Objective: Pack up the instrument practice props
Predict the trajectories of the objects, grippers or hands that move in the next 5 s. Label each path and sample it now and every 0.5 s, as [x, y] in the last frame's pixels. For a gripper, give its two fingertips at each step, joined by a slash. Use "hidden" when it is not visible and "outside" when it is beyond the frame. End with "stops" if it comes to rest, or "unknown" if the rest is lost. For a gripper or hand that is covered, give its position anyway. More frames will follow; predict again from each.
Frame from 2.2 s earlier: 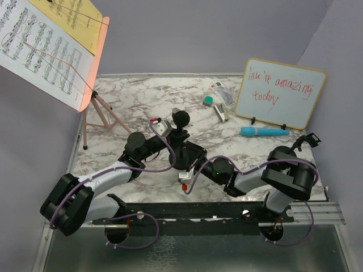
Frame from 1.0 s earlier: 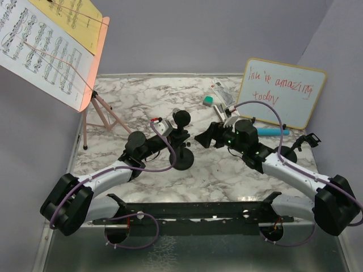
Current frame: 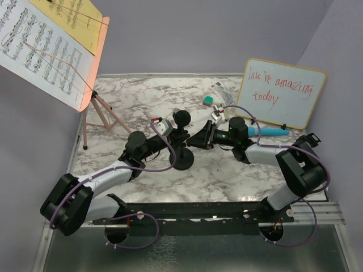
robot's right gripper: [187, 141]/[189, 144] [188, 144]/[188, 145] [188, 146]/[189, 146] [190, 148]/[190, 145] [186, 145]/[186, 144] [189, 146]/[190, 140] [190, 148]/[202, 134] [190, 141]/[199, 142] [186, 143]/[189, 149] [186, 144]/[186, 147] [186, 145]/[186, 146]

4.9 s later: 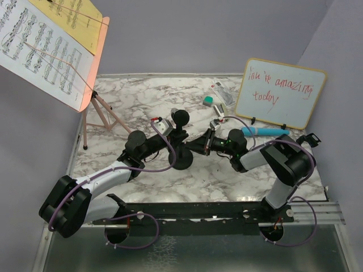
robot's right gripper: [185, 145]/[186, 145] [186, 145]/[187, 145] [186, 145]/[186, 144] [187, 141]/[187, 140] [189, 148]/[192, 137] [189, 151]/[201, 138] [189, 140]/[196, 139] [185, 145]/[186, 146] [189, 134]/[194, 130] [182, 137]/[188, 125] [175, 129]/[182, 119]

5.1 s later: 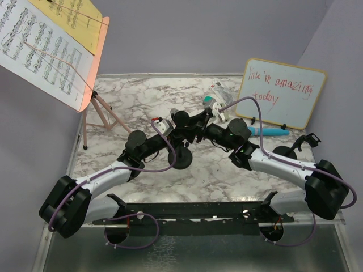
black microphone with orange tip: [180, 117] [180, 117] [182, 125] [182, 130] [183, 134] [183, 134] [182, 134] [182, 133] [181, 133] stops
robot's left gripper: [187, 132]/[188, 134] [185, 130]/[190, 136] [178, 128]/[187, 138] [171, 135]/[181, 145] [171, 136]/[182, 147] [173, 136]/[183, 146] [172, 135]/[183, 144] [173, 134]/[184, 143] [174, 133]/[185, 141] [175, 132]/[185, 140] [170, 129]/[182, 139]
robot's right gripper: [175, 127]/[180, 120] [178, 124]/[178, 122] [179, 131]/[180, 129] [179, 140]/[180, 137] [179, 144]/[184, 134] [187, 153]/[194, 134] [184, 137]/[191, 118] [187, 135]/[194, 125] [191, 140]/[194, 133] [194, 153]/[199, 146] [188, 144]/[199, 131]

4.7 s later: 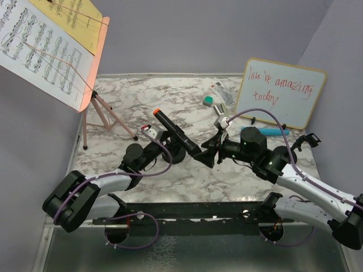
black microphone with orange tip: [178, 134] [179, 134] [179, 134] [180, 133] [180, 133] [186, 140] [198, 153] [212, 154] [229, 148] [252, 146] [259, 143]
black round-base microphone stand: [174, 147] [174, 147] [174, 147] [174, 147] [174, 147] [168, 145] [159, 141] [155, 139] stops
robot's left gripper: [174, 131]/[185, 140] [171, 129]/[182, 138] [172, 128]/[182, 136] [175, 130]/[180, 133] [174, 130]/[178, 133] [169, 130]/[174, 132] [157, 125]/[162, 126] [151, 123]/[156, 124] [145, 123]/[160, 125] [139, 129]/[154, 131] [131, 132]/[146, 133]
robot's right gripper: [194, 156]/[201, 145] [183, 139]/[195, 128] [178, 140]/[188, 130] [181, 141]/[186, 136] [183, 143]/[187, 137] [190, 150]/[194, 144] [198, 159]/[202, 153] [209, 159]/[215, 157] [224, 147]/[231, 152] [247, 143]/[250, 151] [259, 143]/[260, 151]

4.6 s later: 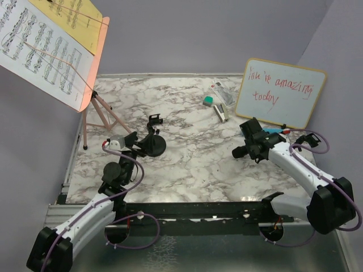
black microphone with orange tip: [257, 146] [260, 143] [263, 139] stops
black round-base microphone stand: [154, 139] [154, 139] [154, 139] [154, 139] [154, 139] [154, 139] [154, 139] [154, 139] [154, 139] [169, 133] [187, 135]
robot's left gripper: [136, 131]/[152, 132] [130, 132]/[146, 132] [131, 133]/[146, 133] [131, 133]/[147, 133] [132, 135]/[148, 135] [131, 136]/[146, 134] stops
robot's right gripper: [251, 144]/[254, 151] [260, 142]/[261, 149] [259, 133]/[261, 148] [254, 126]/[263, 142] [212, 120]/[227, 122] [166, 119]/[181, 116] [148, 111]/[163, 111] [146, 118]/[161, 118] [148, 120]/[158, 120] [168, 121]/[178, 121] [195, 117]/[205, 117]

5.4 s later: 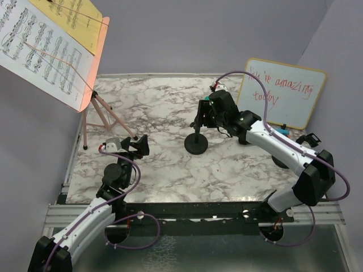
black round-base microphone stand: [197, 137] [197, 137] [197, 137] [209, 141] [221, 146] [246, 146] [259, 146] [261, 146] stops
robot's left gripper: [130, 137]/[146, 135] [130, 137]/[146, 135] [130, 136]/[146, 135] [130, 136]/[146, 135] [130, 136]/[146, 134] [129, 136]/[145, 134] [129, 136]/[145, 134] [129, 135]/[145, 134] [131, 137]/[146, 135] [137, 131]/[154, 126] [116, 120]/[133, 109]
robot's right gripper: [195, 120]/[208, 120] [199, 134]/[213, 128] [192, 131]/[202, 126] [196, 125]/[197, 125] [217, 134]/[220, 133] [250, 134]/[254, 135] [267, 136]/[271, 138] [263, 132]/[280, 141] [259, 128]/[279, 139] [247, 122]/[267, 126] [221, 136]/[237, 130]

